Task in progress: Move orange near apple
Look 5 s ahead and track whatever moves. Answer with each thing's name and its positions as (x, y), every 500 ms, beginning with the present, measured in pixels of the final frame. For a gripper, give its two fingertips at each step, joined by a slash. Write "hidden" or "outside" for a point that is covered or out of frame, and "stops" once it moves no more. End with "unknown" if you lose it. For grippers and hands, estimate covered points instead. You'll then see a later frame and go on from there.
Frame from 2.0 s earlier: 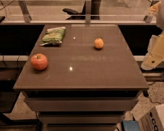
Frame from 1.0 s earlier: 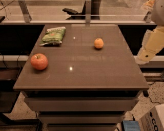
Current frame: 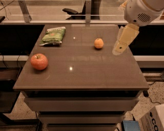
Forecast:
robot gripper: (116, 53)/(120, 9) (108, 53)/(114, 14) (101, 53)/(108, 17) (98, 54)/(105, 21) (95, 54)/(102, 24) (94, 55)/(100, 27) (94, 55)/(101, 29) (94, 53)/(102, 30) (95, 53)/(103, 31) (95, 53)/(103, 32) (95, 51)/(101, 35)

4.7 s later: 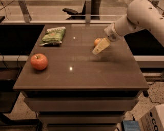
orange: (99, 43) (99, 43) (99, 44) (98, 43) (95, 42) (92, 40) (88, 40) (85, 40) (81, 41) (75, 43) (71, 44)
robot gripper: (95, 53)/(103, 32) (95, 50)/(99, 37) (95, 48)/(98, 39) (95, 46)/(96, 39) (93, 45)/(93, 37) (90, 44)/(90, 35) (86, 44)/(86, 35) (83, 45)/(82, 35) (79, 46)/(79, 36) (73, 48)/(73, 38) (68, 49)/(69, 39)

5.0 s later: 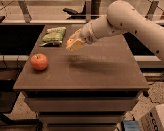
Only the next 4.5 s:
orange: (71, 44) (65, 45) (59, 46) (54, 48) (52, 52) (49, 55) (50, 57) (51, 58) stops
red apple: (39, 62) (39, 62) (39, 62) (39, 62) (37, 62) (35, 63) stops
robot gripper: (68, 49)/(69, 39) (62, 50)/(63, 40) (55, 51)/(57, 41) (50, 53)/(53, 43) (48, 56)/(51, 46) (46, 60)/(49, 49) (46, 62)/(49, 51) (47, 63)/(51, 52) stops

